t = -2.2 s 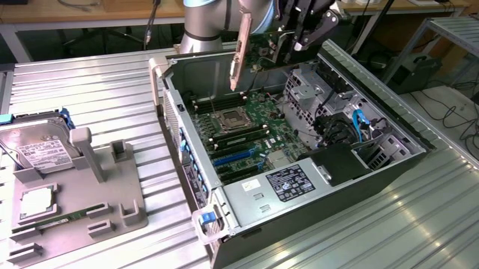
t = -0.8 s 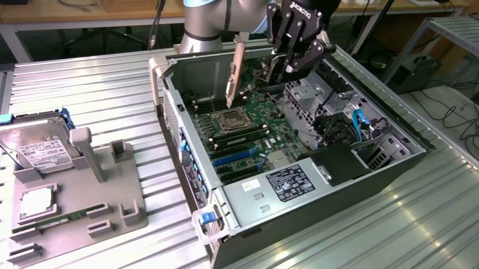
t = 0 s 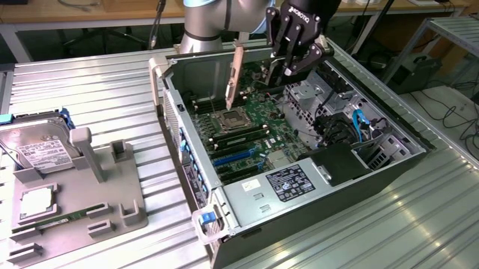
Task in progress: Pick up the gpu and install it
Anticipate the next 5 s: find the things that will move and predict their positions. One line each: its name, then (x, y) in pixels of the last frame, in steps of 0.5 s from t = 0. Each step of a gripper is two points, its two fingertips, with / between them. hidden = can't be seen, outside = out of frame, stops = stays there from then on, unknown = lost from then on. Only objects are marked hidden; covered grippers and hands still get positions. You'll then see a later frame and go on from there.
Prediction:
green graphics card with metal bracket: (268, 73) (267, 75) (267, 77) (266, 79) (265, 81) (264, 84) (263, 86) (261, 88) (261, 90) stops
gripper: (275, 77)/(281, 83) (274, 79)/(280, 85) (274, 81)/(279, 87) (273, 83)/(279, 90) (272, 85)/(278, 92) (272, 87)/(277, 94) (271, 89)/(276, 96) (269, 91)/(275, 98) (269, 93)/(274, 99) stops

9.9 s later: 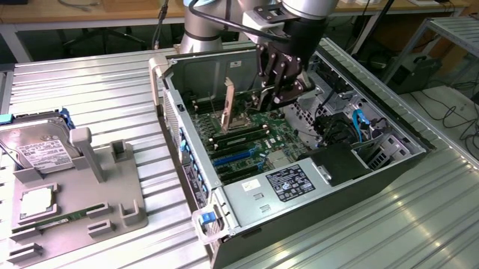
green graphics card with metal bracket: (260, 101) (260, 102) (259, 102) (259, 103) (259, 104) (258, 105) (258, 106) (258, 107) (257, 108) stops
gripper: (267, 102)/(272, 108) (266, 103)/(272, 109) (266, 103)/(271, 109) (266, 104)/(271, 110) (266, 105)/(271, 111) (265, 106)/(270, 112) (265, 107)/(270, 113) (265, 108)/(270, 114) (264, 109)/(269, 115) (263, 111)/(268, 117) (262, 112)/(267, 118)

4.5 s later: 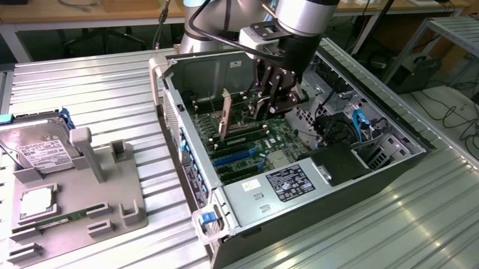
green graphics card with metal bracket: (256, 110) (255, 111) (255, 112) (254, 113) (253, 115) (252, 116) (252, 118) (251, 119) (249, 121) (247, 124) (245, 127)
gripper: (263, 111)/(268, 117) (262, 112)/(267, 118) (261, 113)/(266, 119) (260, 114)/(265, 120) (260, 116)/(265, 122) (260, 117)/(265, 123) (258, 120)/(263, 126) (257, 121)/(262, 127) (255, 122)/(260, 128) (253, 125)/(257, 131) (251, 129)/(256, 135)

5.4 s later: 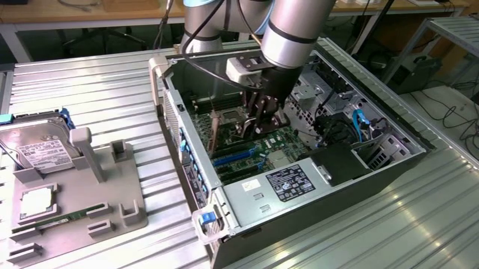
green graphics card with metal bracket: (244, 129) (243, 129) (242, 130) (240, 132) (239, 133) (238, 134) (237, 135) (237, 137) (236, 138) stops
gripper: (250, 130)/(255, 136) (250, 131)/(254, 137) (249, 132)/(253, 139) (247, 135)/(250, 141) (245, 136)/(249, 142) (246, 136)/(249, 143) (244, 138)/(248, 144) (244, 139)/(248, 146) (243, 140)/(246, 147) (242, 142)/(246, 148) (240, 143)/(244, 150)

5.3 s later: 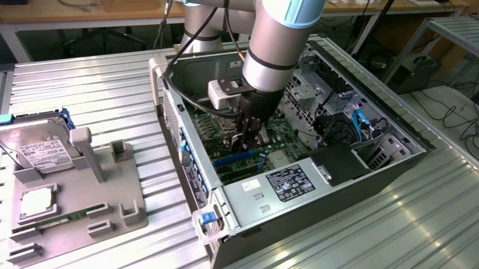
green graphics card with metal bracket: (234, 142) (233, 143) (232, 145) (231, 146) (231, 148) stops
gripper: (239, 144)/(243, 150) (238, 145)/(241, 151) (237, 146)/(241, 152) (236, 147)/(240, 154) (236, 149)/(239, 156) (235, 151)/(238, 157) stops

